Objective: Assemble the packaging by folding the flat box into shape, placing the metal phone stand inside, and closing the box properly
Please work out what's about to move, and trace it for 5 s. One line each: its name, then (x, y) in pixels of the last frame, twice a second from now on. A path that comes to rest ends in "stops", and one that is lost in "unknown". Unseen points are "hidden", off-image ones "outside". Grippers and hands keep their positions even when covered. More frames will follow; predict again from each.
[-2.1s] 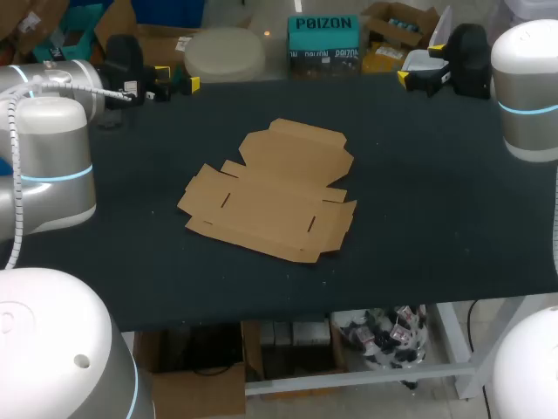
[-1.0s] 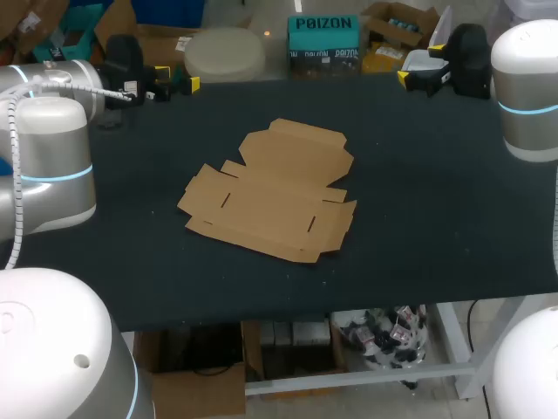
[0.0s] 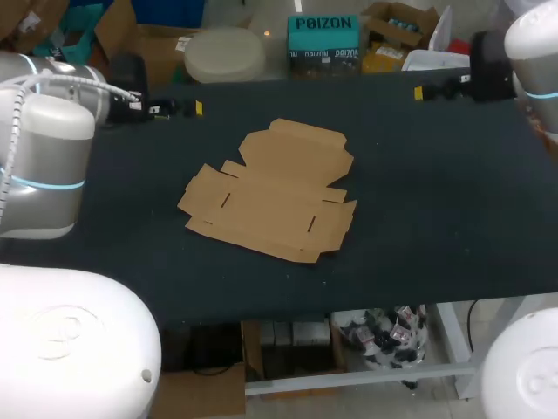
robot's left gripper: (178, 110) (175, 132) (176, 131) (163, 146) (161, 156) (164, 156) (164, 160) (177, 171) (188, 181) (195, 181) (201, 188)
robot's right gripper: (438, 91) (448, 111) (448, 110) (457, 131) (453, 147) (454, 151) (447, 176) (442, 186) stops

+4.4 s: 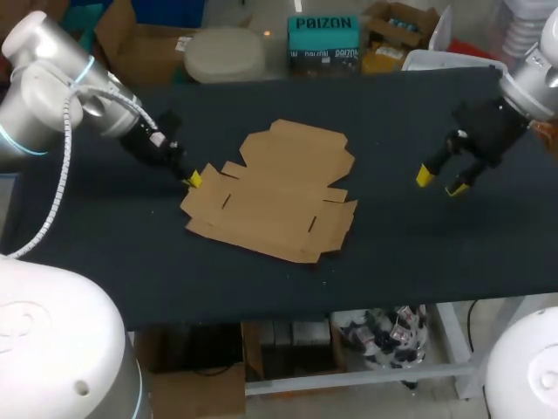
flat brown cardboard box: (275, 196) (282, 196) (290, 196) (293, 196) (293, 196) (294, 196) (297, 200) (301, 206) stops
robot's left gripper: (193, 180) (201, 187) (205, 200) (203, 201) (201, 188) (206, 197) (213, 200) (213, 209) (213, 211) (190, 185) (175, 169)
robot's right gripper: (440, 185) (440, 185) (440, 185) (440, 185) (440, 185) (440, 185) (440, 185) (440, 185) (440, 185) (440, 184) (430, 163)

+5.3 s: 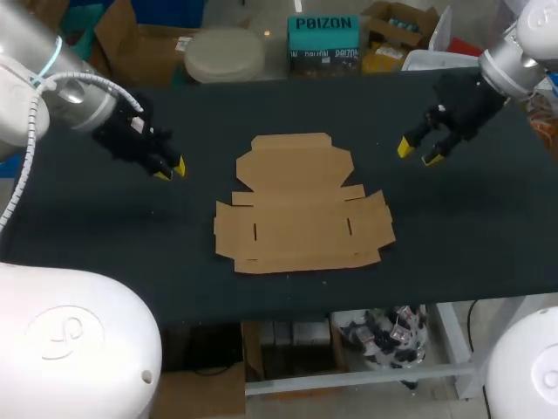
robot's left gripper: (171, 170) (170, 170) (180, 172) (197, 173) (200, 178) (200, 183) (207, 188) (212, 192) (217, 193) stops
robot's right gripper: (418, 155) (418, 152) (408, 151) (391, 156) (388, 165) (386, 171) (384, 175) (378, 179) (377, 183) (371, 187) (371, 191)

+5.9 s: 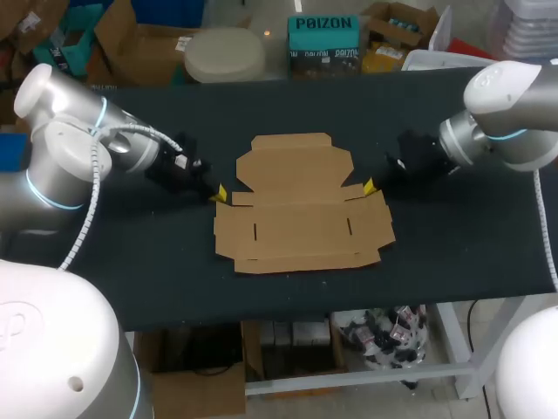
robot's left gripper: (219, 195) (222, 197) (223, 197) (225, 196) (225, 196) (225, 197) (227, 196) (229, 195) (230, 196) stops
robot's right gripper: (371, 192) (371, 194) (368, 193) (367, 191) (368, 191) (365, 190) (362, 190) stops

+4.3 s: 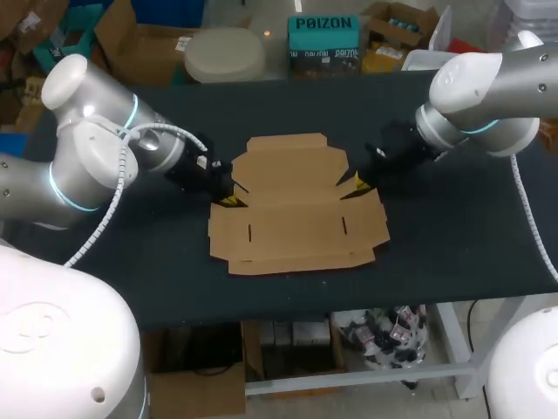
robot's left gripper: (231, 197) (231, 199) (233, 198) (238, 195) (242, 195) (243, 194) (241, 195) (245, 195) (247, 196) (251, 196) (255, 198)
robot's right gripper: (359, 186) (359, 186) (357, 184) (353, 184) (349, 187) (347, 187) (346, 187) (344, 187) (341, 189) (340, 191) (338, 192)

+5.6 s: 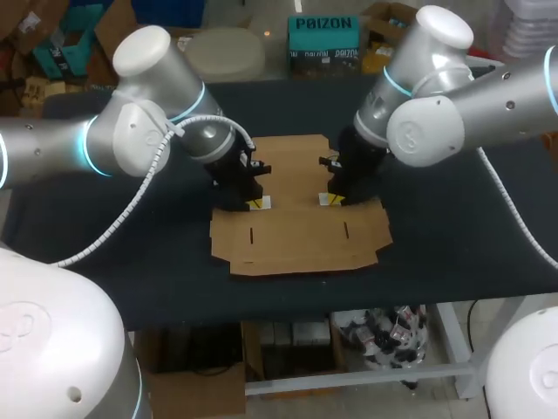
robot's left gripper: (256, 201) (251, 195) (242, 189) (238, 192) (235, 211) (230, 248) (214, 269) (213, 269) (211, 271) (218, 273) (220, 274)
robot's right gripper: (336, 199) (346, 187) (373, 187) (387, 167) (404, 185) (417, 223) (422, 241) (422, 242) (415, 252) (403, 260) (393, 266)

